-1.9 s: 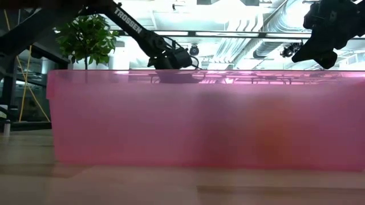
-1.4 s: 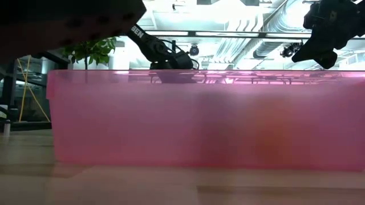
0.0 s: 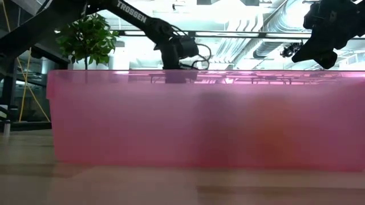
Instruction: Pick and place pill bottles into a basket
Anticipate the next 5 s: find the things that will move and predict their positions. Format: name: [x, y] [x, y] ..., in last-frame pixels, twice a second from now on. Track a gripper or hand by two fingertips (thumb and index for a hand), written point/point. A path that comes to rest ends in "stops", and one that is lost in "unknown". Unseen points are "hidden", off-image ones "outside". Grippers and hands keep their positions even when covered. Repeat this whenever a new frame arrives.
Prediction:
white pill bottle: hidden hidden hidden hidden hidden hidden hidden hidden hidden [214, 56] [222, 48]
black plastic bracket: hidden hidden hidden [144, 7] [161, 19] [159, 25] [131, 25] [117, 26] hidden hidden hidden
human hand: outside outside outside [142, 34]/[125, 2] [139, 57]/[123, 8] [119, 70]/[107, 8] [79, 72]/[70, 3] [60, 75]/[50, 2] outside outside outside
robot's left gripper: [183, 99]/[180, 104] [190, 95]/[188, 101] [194, 105]/[192, 110] [194, 110]/[192, 115] [197, 114]/[194, 120] [192, 118]/[191, 124] [187, 121]/[186, 125] [186, 121]/[186, 123] [204, 90]/[206, 87] [211, 59]/[211, 49] [222, 51]/[221, 40]
robot's right gripper: [292, 61]/[292, 61] [291, 62]/[291, 62] [291, 62]/[291, 62] [292, 62]/[292, 62] [292, 62]/[292, 62] [292, 62]/[292, 62] [292, 62]/[292, 62] [292, 62]/[292, 62] [292, 62]/[292, 62] [277, 37]/[277, 37] [255, 27]/[256, 33]

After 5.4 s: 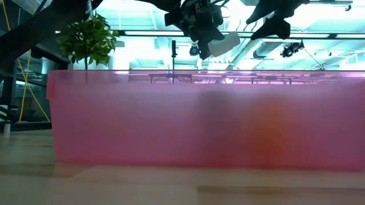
white pill bottle: [224, 44] [224, 42] [225, 40] [226, 37] [226, 35] [226, 35] [226, 34] [227, 34] [230, 34] [229, 34] [209, 25]
robot's left gripper: [224, 46]/[223, 35] [224, 43]/[223, 31] [225, 42]/[224, 30] [227, 39]/[225, 27] [227, 35]/[225, 23] [226, 34]/[224, 23] [226, 36]/[224, 21] [227, 37]/[224, 21] [226, 38]/[224, 23] [202, 15]/[202, 3] outside
robot's right gripper: [245, 25]/[249, 39] [232, 26]/[237, 41] [224, 27]/[229, 42] [226, 28]/[230, 43] [226, 29]/[230, 42] [227, 30]/[229, 38] [227, 31]/[229, 39] [228, 31]/[229, 39] [234, 36]/[235, 43] [236, 32]/[236, 41] [222, 23]/[222, 33]

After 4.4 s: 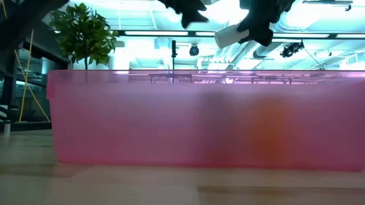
white pill bottle: [232, 35] [211, 26] [191, 18] [193, 36] [181, 37] [182, 35] [203, 38] [226, 43] [247, 51] [253, 71] [259, 92]
robot's left gripper: [207, 19]/[207, 8] outside outside outside outside stops
robot's right gripper: [236, 33]/[236, 42] [228, 28]/[227, 38] [200, 13]/[199, 24] [205, 33]/[205, 44] [190, 27]/[190, 40] [195, 24]/[196, 42] [209, 16]/[212, 37] [247, 26]/[248, 46] [261, 28]/[261, 46] [273, 50]/[273, 65] [277, 64]/[276, 79]

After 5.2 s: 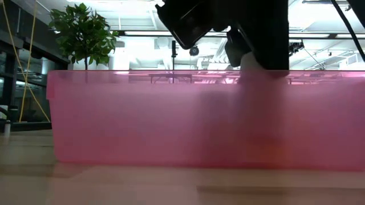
white pill bottle: [262, 100] [251, 110] [242, 119] stops
robot's left gripper: outside outside outside outside outside outside outside outside outside [150, 12]/[151, 0] [160, 36]/[162, 24]
robot's right gripper: [278, 77]/[276, 90] [265, 94]/[265, 103] [255, 100]/[255, 107] [262, 98]/[262, 107] [240, 57]/[242, 77] [188, 14]/[195, 38] [179, 15]/[184, 30] outside outside outside outside/[315, 7]

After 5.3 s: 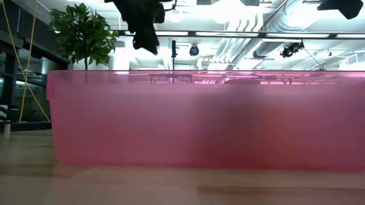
robot's left gripper: [157, 53]/[159, 42] [165, 68]/[165, 62] [164, 78]/[162, 74] [162, 91]/[162, 87] [166, 91]/[167, 85] [166, 101]/[166, 97] [164, 113]/[165, 110] [168, 116]/[169, 114] [168, 121]/[170, 118] stops
robot's right gripper: outside/[316, 9] outside/[317, 10] outside/[318, 11] outside/[319, 11] outside/[319, 12] outside/[319, 11] outside/[320, 13] outside/[321, 14] stops

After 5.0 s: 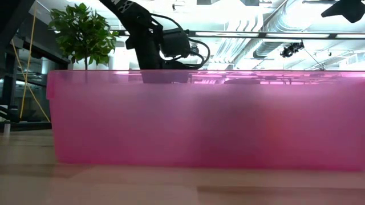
white pill bottle: hidden hidden hidden hidden [167, 70] [168, 38] [165, 39] [163, 40] [161, 46] [157, 72] [154, 97]
robot's left gripper: [169, 120]/[170, 118] [168, 120]/[169, 119] [162, 120]/[163, 118] [167, 103]/[167, 99] [174, 74]/[175, 64] [171, 39]/[168, 19] [171, 28]/[165, 5] [182, 26]/[179, 7] [166, 56]/[162, 43] [164, 90]/[159, 81] [167, 108]/[163, 101]

